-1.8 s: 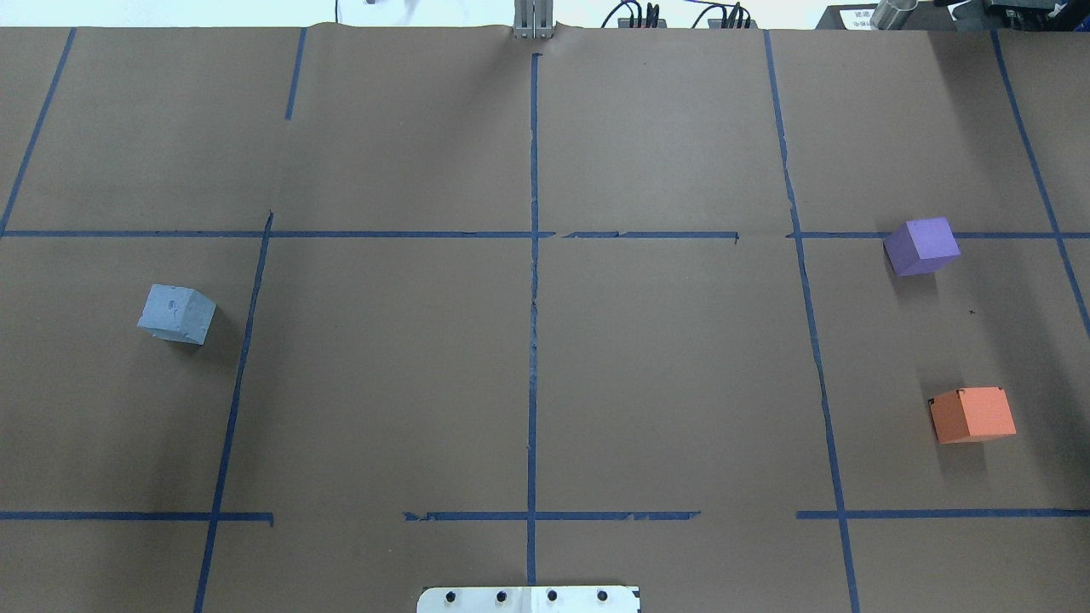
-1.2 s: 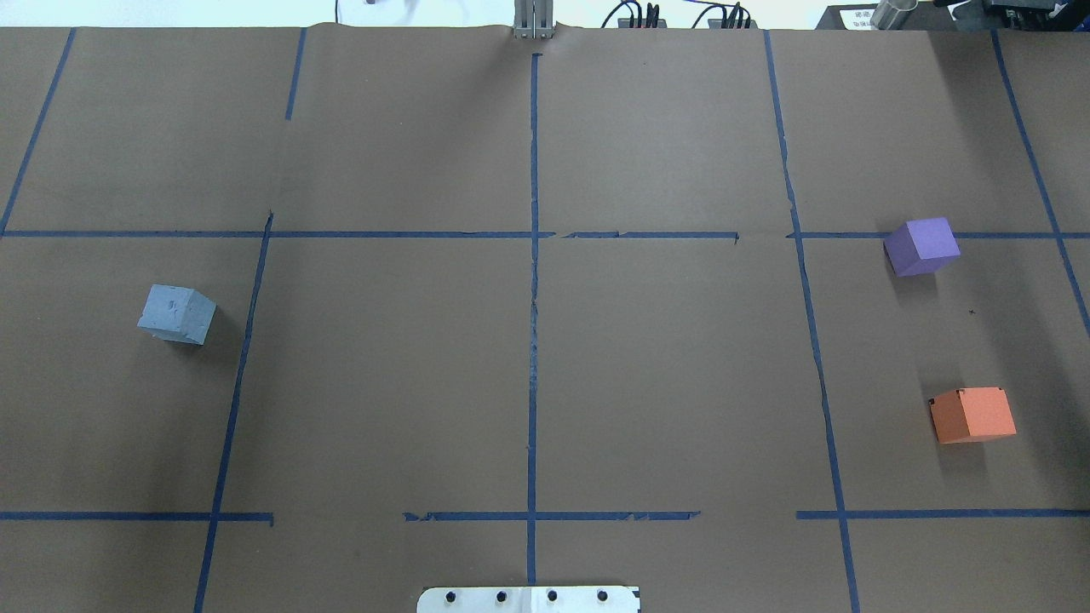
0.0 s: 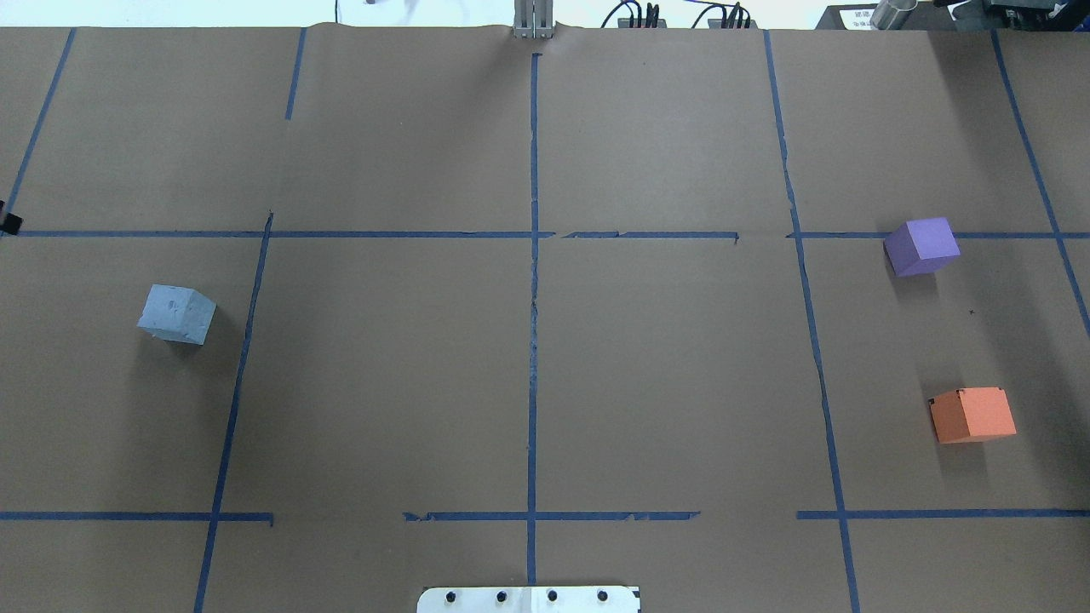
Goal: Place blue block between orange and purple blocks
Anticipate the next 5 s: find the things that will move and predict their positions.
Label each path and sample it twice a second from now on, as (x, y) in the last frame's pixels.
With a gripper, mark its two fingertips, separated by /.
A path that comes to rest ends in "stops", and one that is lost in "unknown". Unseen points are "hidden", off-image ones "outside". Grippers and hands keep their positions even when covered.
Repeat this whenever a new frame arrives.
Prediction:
light blue block: (177, 315) (177, 315) (177, 315) (187, 314) (243, 283) (409, 297) (496, 314) (531, 324) stops
robot's left gripper: outside/(26, 229) (121, 273)/(182, 275) (156, 302)/(216, 308) (168, 311)/(219, 316) (238, 278)/(271, 282) (394, 289)/(429, 289) (512, 319)/(547, 318) (503, 316)/(564, 312) (403, 261)/(471, 261) (127, 182)/(194, 198) outside

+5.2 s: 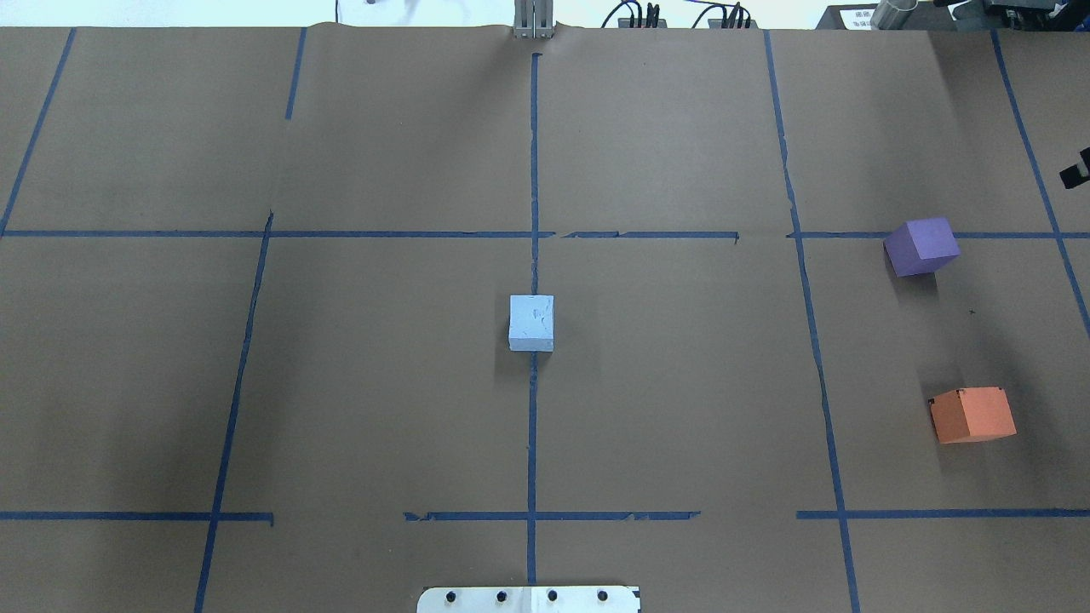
light blue block: (531, 324) (531, 324) (531, 324) (531, 324) (531, 324) (533, 320) (573, 307) (726, 289) (847, 283) (899, 306) (945, 327)
robot's right gripper: (1069, 182)/outside (861, 186)/(922, 176) (616, 239)/(683, 236) (501, 276)/(567, 277) (501, 312)/(564, 311) (508, 323)/(562, 323) (532, 300)/(568, 300) (674, 267)/(709, 266) (852, 283)/(886, 280) (931, 314)/(967, 313) (924, 311)/(986, 309)

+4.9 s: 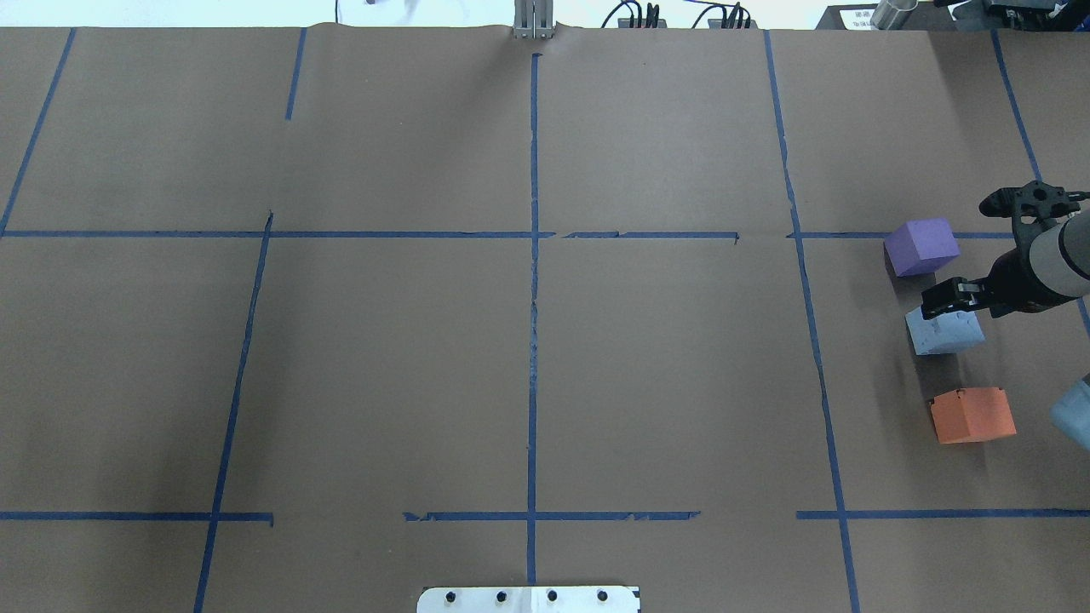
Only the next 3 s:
robot's right gripper: (925, 312)/(985, 310) (953, 284)/(1018, 282) outside outside stops

